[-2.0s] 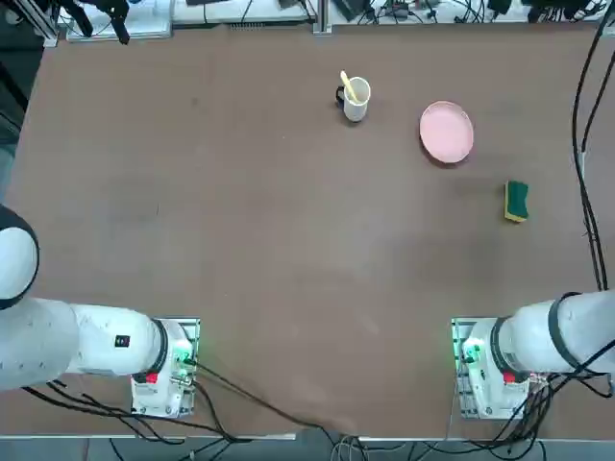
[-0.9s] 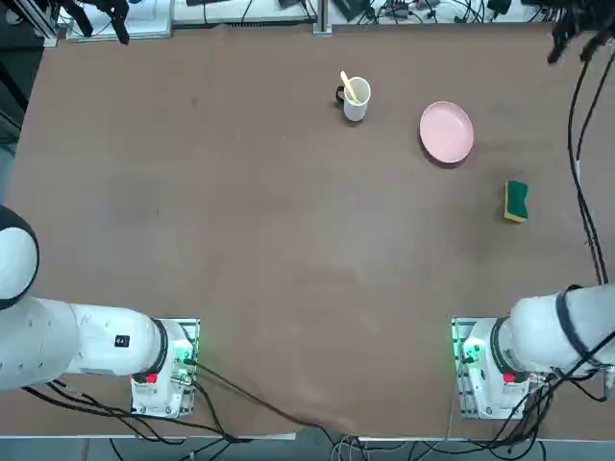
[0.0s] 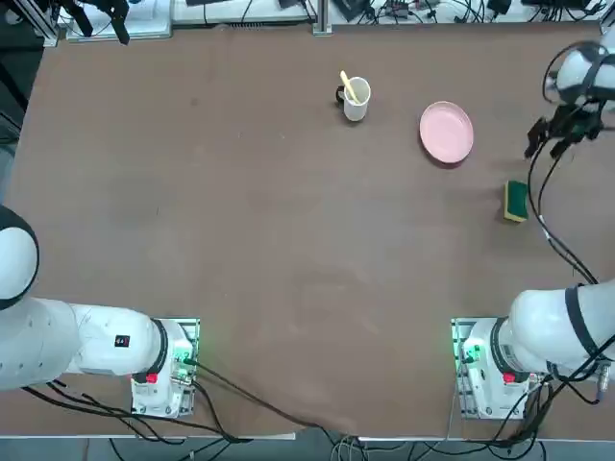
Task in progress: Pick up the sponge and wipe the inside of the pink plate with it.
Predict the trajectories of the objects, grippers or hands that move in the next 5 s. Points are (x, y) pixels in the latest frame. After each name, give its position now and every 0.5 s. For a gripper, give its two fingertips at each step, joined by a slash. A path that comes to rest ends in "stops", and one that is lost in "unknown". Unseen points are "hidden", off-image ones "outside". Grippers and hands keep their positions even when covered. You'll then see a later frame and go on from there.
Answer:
green and yellow sponge: (516, 201) (516, 201) (516, 201) (516, 201) (516, 201) (515, 201) (515, 197) (513, 179) (485, 138) (455, 129) (444, 130)
right gripper: (528, 158)/(553, 158) (525, 187)/(549, 190) (518, 192)/(541, 195) (511, 196)/(533, 199) (504, 201)/(526, 204) (507, 203)/(522, 205) (510, 200)/(519, 202) (509, 181)/(517, 183) (481, 138)/(489, 140) (451, 130)/(458, 131) (440, 132)/(448, 133)

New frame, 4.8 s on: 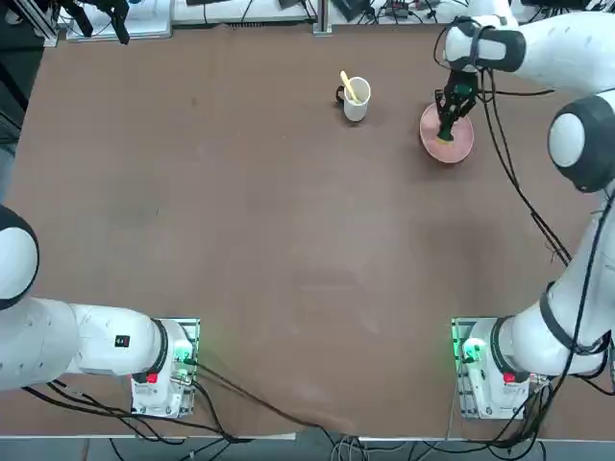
green and yellow sponge: (445, 128) (443, 133) (447, 138) (455, 141) (460, 140) (456, 135) (446, 129) (436, 128) (432, 132) (436, 137) (443, 142)
right gripper: (441, 130)/(449, 131) (439, 134)/(447, 135) (443, 140)/(451, 141) (451, 142)/(459, 143) (456, 141)/(464, 142) (453, 136)/(460, 137) (442, 130)/(450, 131) (432, 129)/(440, 130) (427, 133)/(435, 134) (432, 139)/(440, 140) (439, 145)/(447, 146)

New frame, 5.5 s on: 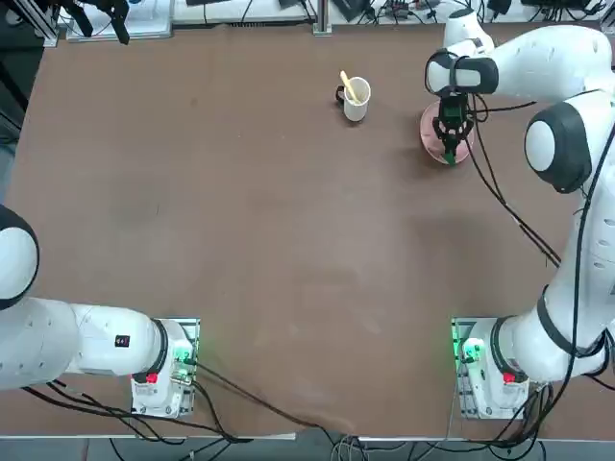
green and yellow sponge: (450, 147) (458, 146) (463, 143) (461, 136) (451, 129) (438, 129) (433, 135) (439, 144) (449, 148) (457, 145) (461, 137)
right gripper: (446, 151)/(454, 152) (455, 150)/(463, 150) (460, 146)/(468, 146) (458, 138)/(466, 138) (447, 130)/(455, 130) (434, 130)/(442, 131) (429, 137)/(437, 138) (435, 146)/(443, 147) (446, 151)/(454, 151) (455, 148)/(463, 148) (458, 139)/(466, 139)

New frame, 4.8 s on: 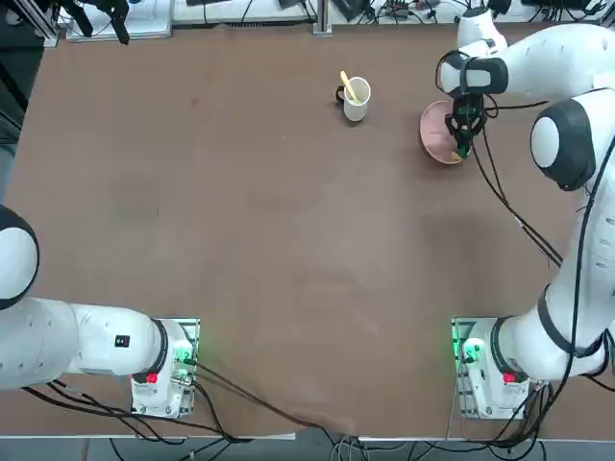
green and yellow sponge: (461, 143) (460, 132) (453, 111) (478, 98) (506, 113) (520, 148) (526, 187) (533, 201) stops
right gripper: (459, 146)/(467, 146) (456, 132)/(464, 133) (450, 111)/(457, 112) (474, 98)/(481, 99) (502, 113)/(510, 115) (516, 150)/(524, 152) (522, 189)/(530, 191) (528, 200)/(540, 202) (525, 187)/(550, 190) (533, 123)/(560, 120) (542, 61)/(574, 57)

